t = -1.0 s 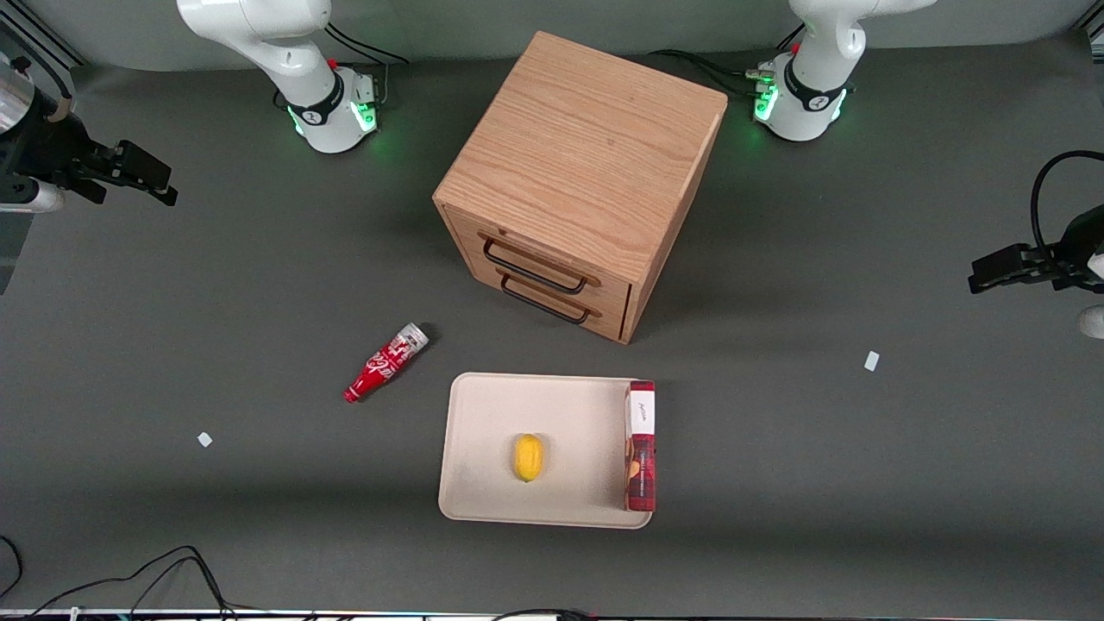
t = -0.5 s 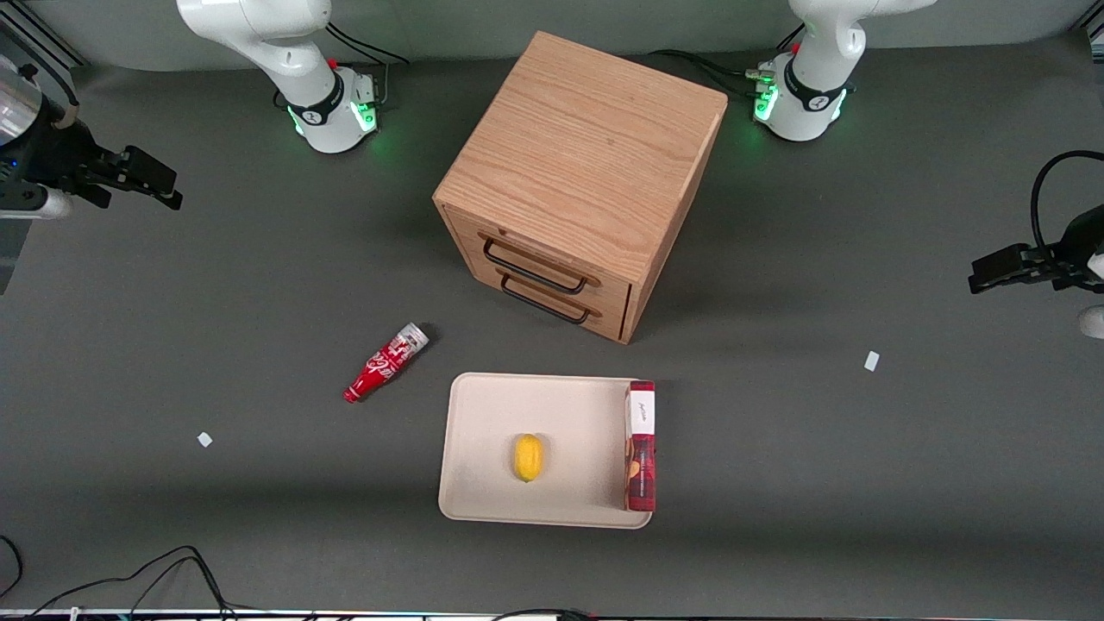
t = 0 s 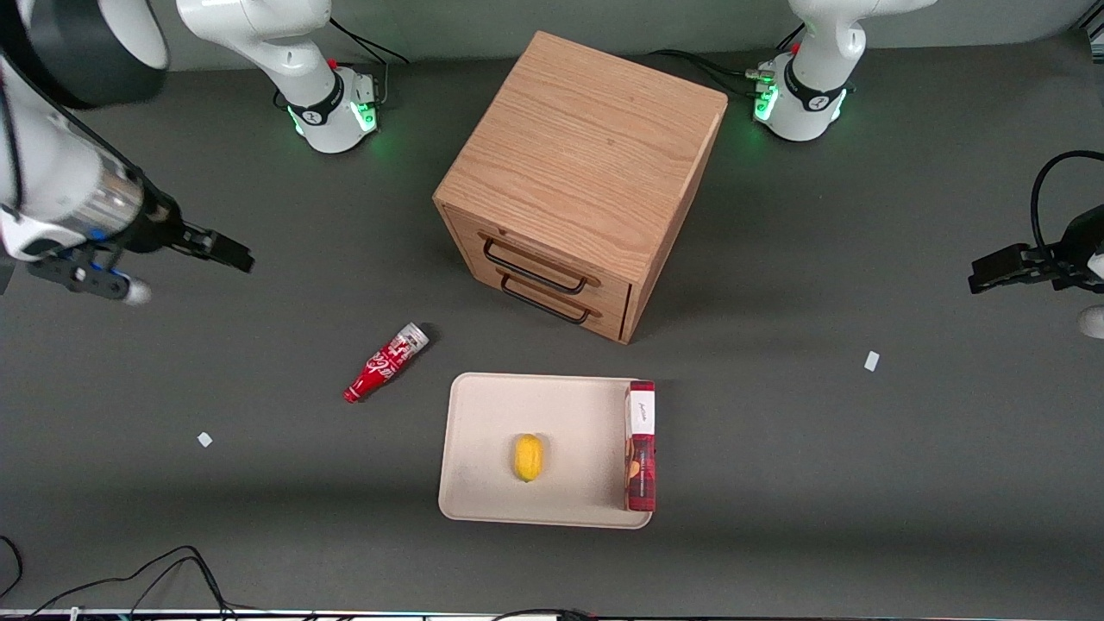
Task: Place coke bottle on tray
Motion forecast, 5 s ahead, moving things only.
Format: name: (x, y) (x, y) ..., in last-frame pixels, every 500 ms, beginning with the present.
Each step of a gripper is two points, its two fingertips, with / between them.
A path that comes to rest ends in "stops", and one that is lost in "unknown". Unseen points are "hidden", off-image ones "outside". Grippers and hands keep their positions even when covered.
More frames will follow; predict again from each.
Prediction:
red coke bottle: (386, 362) (386, 362) (386, 362) (386, 362) (386, 362) (383, 364) (373, 366) (317, 369) (304, 383) (398, 441) (441, 457)
gripper: (195, 250)/(249, 266) (302, 304)/(342, 332) (356, 327)/(388, 357) (371, 340)/(401, 369) (375, 345)/(404, 373) (382, 351)/(403, 372) (377, 358)/(393, 374) (317, 358)/(340, 373) (288, 374)/(321, 380) (390, 438)/(422, 435) (437, 458)/(465, 455)

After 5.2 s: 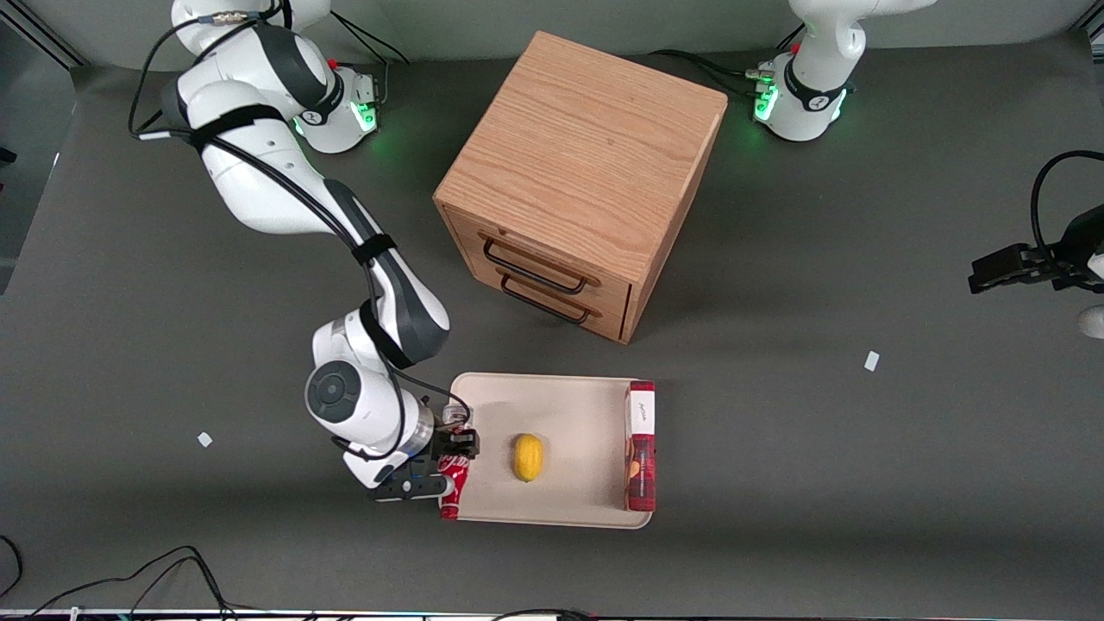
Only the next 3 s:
red coke bottle: (454, 461) (472, 459) (484, 458) (491, 457) stops
gripper: (446, 458)/(474, 455) (461, 455)/(488, 453) (453, 453)/(497, 450) (449, 459)/(494, 455) (362, 459)/(412, 460) (235, 362)/(292, 365) (163, 293)/(222, 300)

